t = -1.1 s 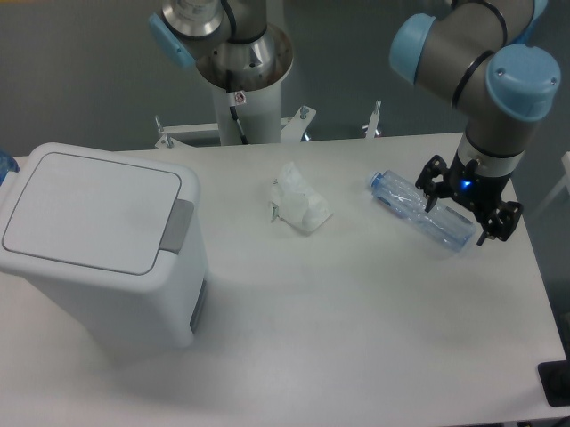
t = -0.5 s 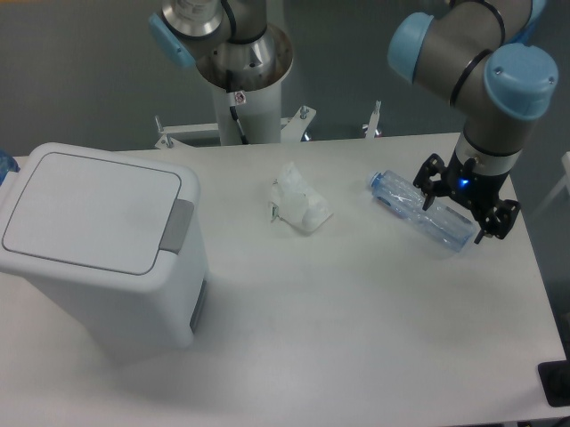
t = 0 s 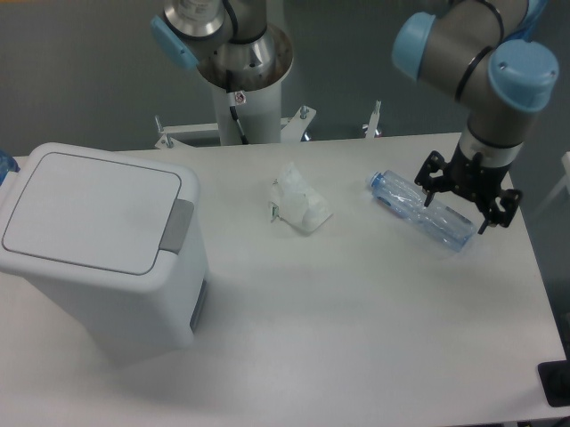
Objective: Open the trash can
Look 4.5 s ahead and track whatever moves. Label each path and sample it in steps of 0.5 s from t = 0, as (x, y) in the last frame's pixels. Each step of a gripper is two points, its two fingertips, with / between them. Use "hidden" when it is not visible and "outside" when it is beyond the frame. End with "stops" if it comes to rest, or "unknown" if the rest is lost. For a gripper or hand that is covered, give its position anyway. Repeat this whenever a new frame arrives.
white trash can lid: (92, 213) (92, 213) (92, 213) (92, 213) (86, 209) (62, 191) (38, 173) (23, 164) (22, 167) (20, 170)
gripper: (474, 242)/(425, 216) (466, 241)/(410, 233) (427, 260)/(369, 254) (352, 264)/(288, 249) (276, 261)/(211, 239) (242, 273)/(179, 248) (242, 276)/(179, 252) (235, 275)/(174, 251) (262, 266)/(196, 243) (368, 266)/(303, 251)

